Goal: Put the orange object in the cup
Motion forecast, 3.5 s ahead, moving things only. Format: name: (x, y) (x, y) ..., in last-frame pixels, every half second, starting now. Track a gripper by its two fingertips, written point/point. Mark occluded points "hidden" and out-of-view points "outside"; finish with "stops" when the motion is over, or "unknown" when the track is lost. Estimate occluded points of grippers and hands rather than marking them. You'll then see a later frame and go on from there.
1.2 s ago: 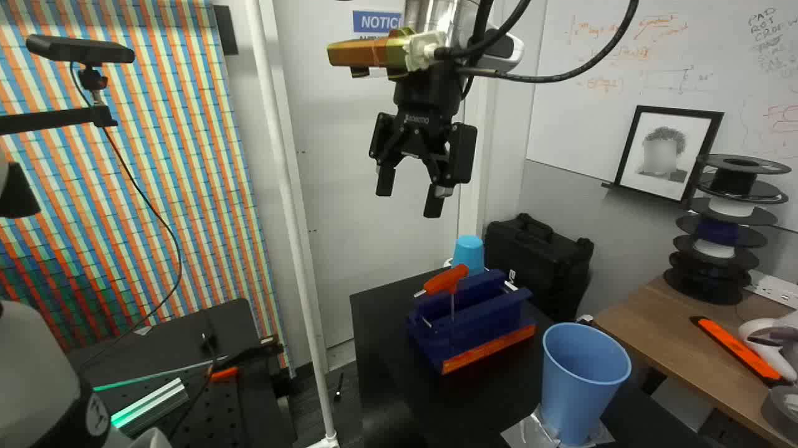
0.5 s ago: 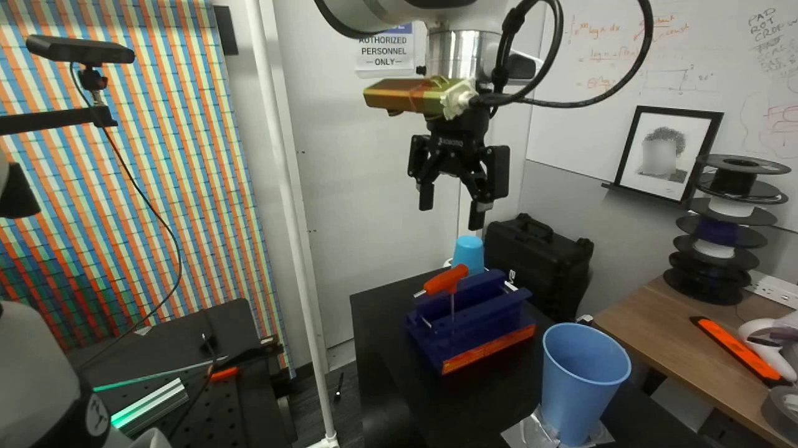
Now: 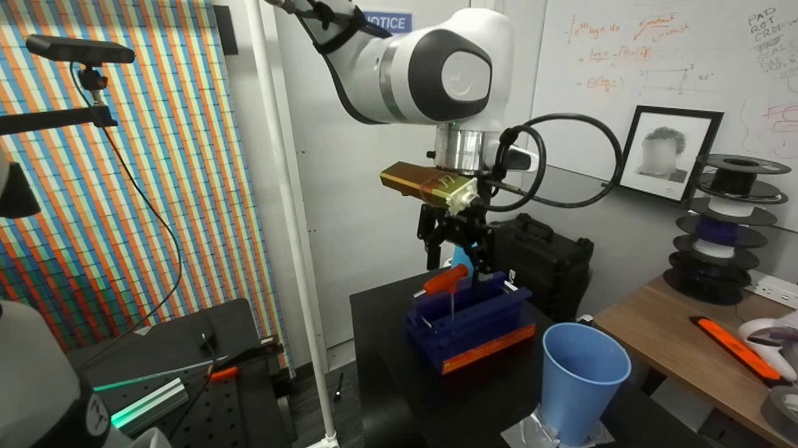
orange T-handle hex key: (446, 285) (446, 285) (442, 278) (460, 245) (534, 216) (565, 235) (554, 279) (543, 324)
black robot gripper: (433, 268)/(479, 287) (444, 274)/(475, 292) (443, 270)/(461, 283) (464, 236)/(478, 248) (542, 207)/(561, 222) (569, 199)/(594, 219) (548, 200)/(581, 223) (527, 200)/(568, 226)

